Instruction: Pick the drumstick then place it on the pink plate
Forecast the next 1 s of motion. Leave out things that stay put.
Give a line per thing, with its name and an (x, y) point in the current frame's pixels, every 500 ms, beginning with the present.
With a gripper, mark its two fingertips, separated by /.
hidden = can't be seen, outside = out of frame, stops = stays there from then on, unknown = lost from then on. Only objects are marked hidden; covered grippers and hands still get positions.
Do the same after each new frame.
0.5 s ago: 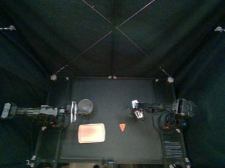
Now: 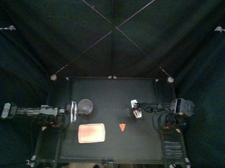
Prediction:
right gripper: (123, 117)/(121, 110) (117, 120)/(115, 113) (102, 130)/(99, 124)

